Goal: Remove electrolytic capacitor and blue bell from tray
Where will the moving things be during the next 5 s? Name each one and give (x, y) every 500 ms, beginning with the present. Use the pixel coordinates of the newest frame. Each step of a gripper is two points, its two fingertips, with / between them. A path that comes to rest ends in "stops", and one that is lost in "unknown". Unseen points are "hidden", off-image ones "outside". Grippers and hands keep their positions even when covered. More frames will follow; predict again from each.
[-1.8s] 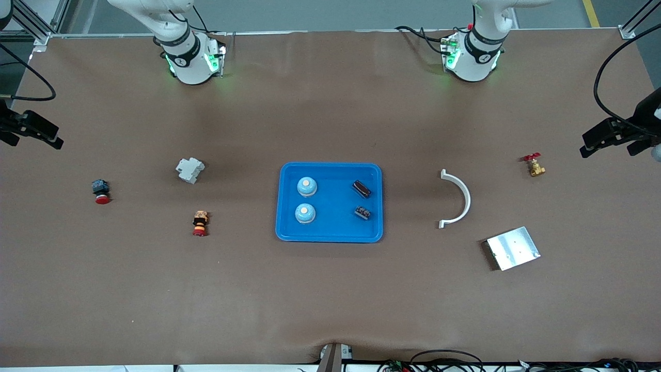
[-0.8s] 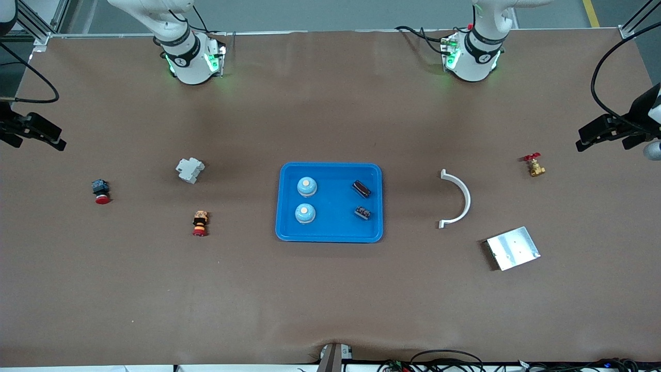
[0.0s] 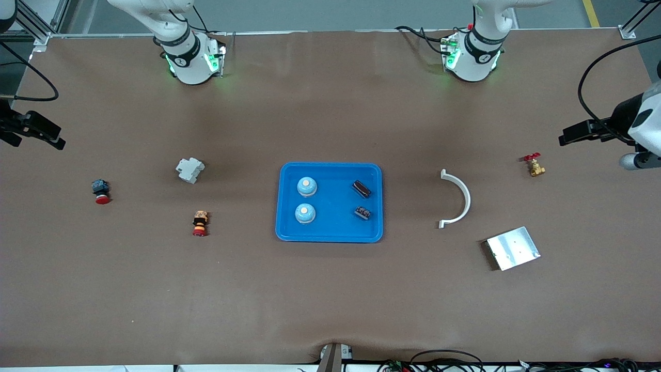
robot's left gripper: (561, 142)/(599, 138) (509, 145)/(544, 140) (443, 158)/(476, 149) (385, 178)/(412, 163) (373, 190)/(392, 167) (368, 197)/(383, 172) (363, 204)/(376, 180) (356, 201)/(370, 178) stops
robot's right gripper: (22, 144)/(62, 147) (21, 143)/(62, 146) (20, 143)/(61, 145) (21, 143)/(62, 145) (23, 143)/(63, 146) (49, 146)/(89, 147) (117, 138)/(153, 143) (158, 144)/(190, 149) (218, 151)/(247, 158) (258, 159)/(285, 166) (278, 160)/(304, 167)

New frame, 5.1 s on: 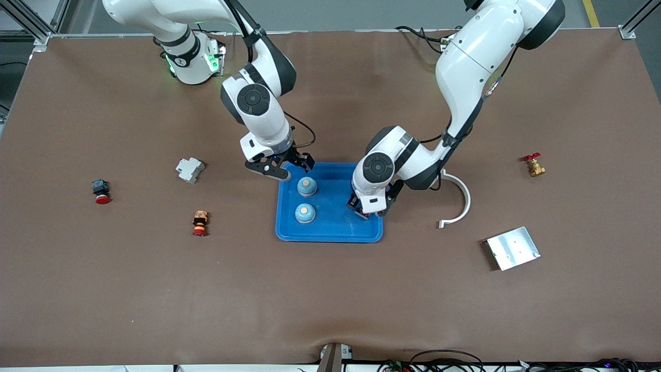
light blue bell: (307, 186) (307, 186) (307, 186) (307, 186) (307, 186) (306, 186) (283, 190) (222, 195) (168, 178) (148, 167) (136, 163)
robot's left gripper: (352, 202)/(365, 181) (354, 198)/(360, 189) (355, 200)/(360, 192) (363, 209)/(368, 201) (388, 206)/(394, 199) (418, 202)/(427, 197) (452, 200)/(461, 197) (477, 203)/(486, 202) (482, 203)/(492, 203) (480, 201)/(490, 202) (476, 201)/(485, 202)
robot's right gripper: (280, 162)/(306, 170) (297, 167)/(322, 175) (293, 179)/(317, 187) (295, 182)/(319, 190) (298, 185)/(318, 191) (300, 184)/(316, 190) (274, 185)/(292, 190) (213, 192)/(233, 193) (157, 178)/(177, 175) (137, 168)/(156, 164) (127, 164)/(145, 160)

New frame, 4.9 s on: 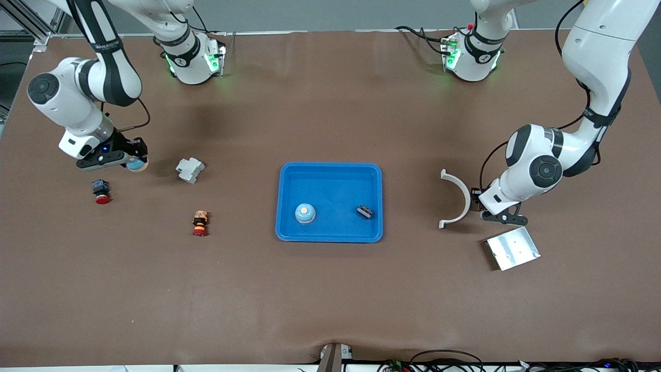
robot's left gripper: (478, 201)/(487, 202) (475, 201)/(484, 202) (477, 201)/(485, 203) (477, 201)/(486, 202) (471, 199)/(493, 202) (469, 198)/(496, 202) (471, 200)/(498, 204) (468, 202)/(497, 203) (436, 207)/(464, 199) (409, 213)/(431, 194) (392, 218)/(410, 195)
robot's right gripper: (126, 165)/(144, 160) (125, 164)/(142, 160) (129, 163)/(146, 159) (129, 164)/(146, 161) (130, 167)/(147, 163) (131, 170)/(156, 163) (149, 175)/(173, 169) (169, 178)/(195, 174) (202, 178)/(228, 177) (244, 165)/(271, 169) (278, 176)/(304, 184)

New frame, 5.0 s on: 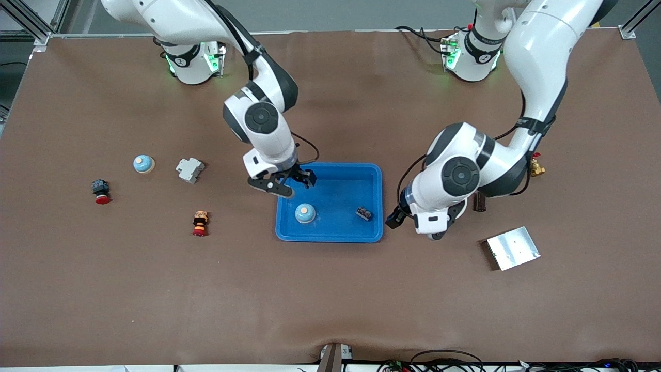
light blue bell: (305, 213) (305, 213) (305, 213) (304, 214) (304, 216) (304, 219) (283, 218) (230, 223) (182, 221) (158, 216) (163, 206)
robot's left gripper: (391, 219)/(409, 196) (376, 227)/(391, 203) (364, 233)/(377, 208) (357, 228)/(369, 204) (355, 225)/(367, 201) (358, 225)/(370, 202) (358, 221)/(366, 205) (360, 219)/(365, 210) (367, 218)/(372, 210) (389, 226)/(395, 218) (416, 214)/(425, 209)
robot's right gripper: (280, 177)/(306, 185) (291, 197)/(316, 205) (291, 203)/(317, 210) (291, 209)/(316, 217) (292, 213)/(313, 220) (297, 219)/(314, 224) (276, 215)/(296, 219) (217, 224)/(239, 225) (172, 226)/(192, 223) (148, 220)/(167, 215) (156, 209)/(173, 204)

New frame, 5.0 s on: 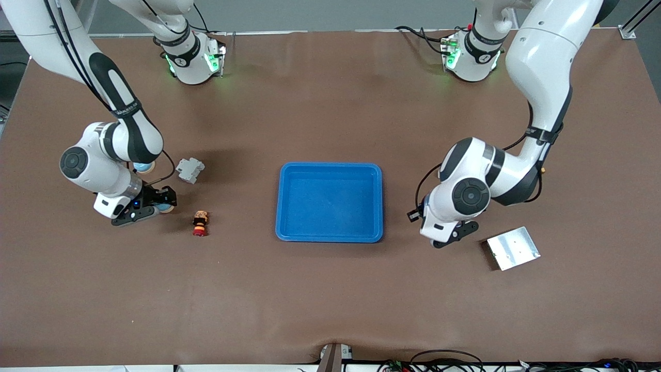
robot's left gripper: (418, 212)/(427, 208) (432, 209)/(442, 208) (432, 203)/(442, 202) (436, 200)/(446, 200) (434, 200)/(444, 200) (431, 203)/(441, 203) (429, 204)/(438, 204) (429, 204)/(438, 204) (425, 203)/(443, 203) (422, 204)/(448, 204) (433, 202)/(461, 202)
robot's right gripper: (156, 209)/(174, 203) (160, 205)/(177, 200) (158, 208)/(175, 201) (158, 209)/(175, 201) (159, 210)/(176, 202) (157, 211)/(179, 200) (142, 211)/(167, 198) (123, 204)/(153, 201) (88, 185)/(123, 184) (60, 180)/(96, 182) (50, 178)/(89, 177)

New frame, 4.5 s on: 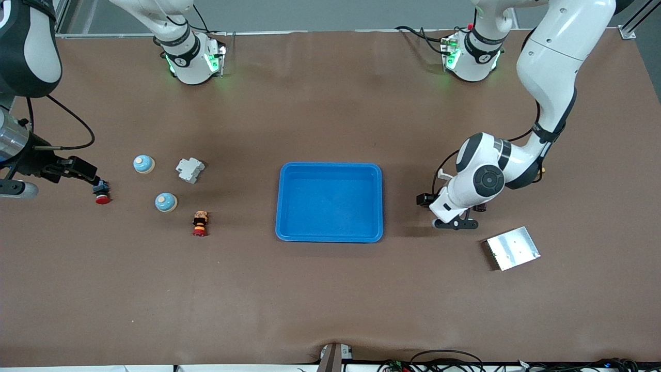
robot's left gripper: (422, 204)/(448, 204) (433, 203)/(460, 203) (475, 192)/(505, 191) (522, 166)/(556, 166) (538, 145)/(576, 143) (557, 146)/(597, 141) (562, 149)/(603, 145) (562, 149)/(602, 145) (561, 148)/(602, 144) (569, 148)/(609, 143) (570, 149)/(610, 144)
robot's right gripper: (61, 180)/(97, 182) (50, 178)/(89, 177) (36, 160)/(77, 159) (35, 157)/(77, 155) (35, 157)/(78, 155) (40, 157)/(82, 155) (41, 156)/(80, 156) (46, 154)/(81, 156) (51, 152)/(86, 154) (52, 147)/(89, 150) (51, 144)/(88, 149)

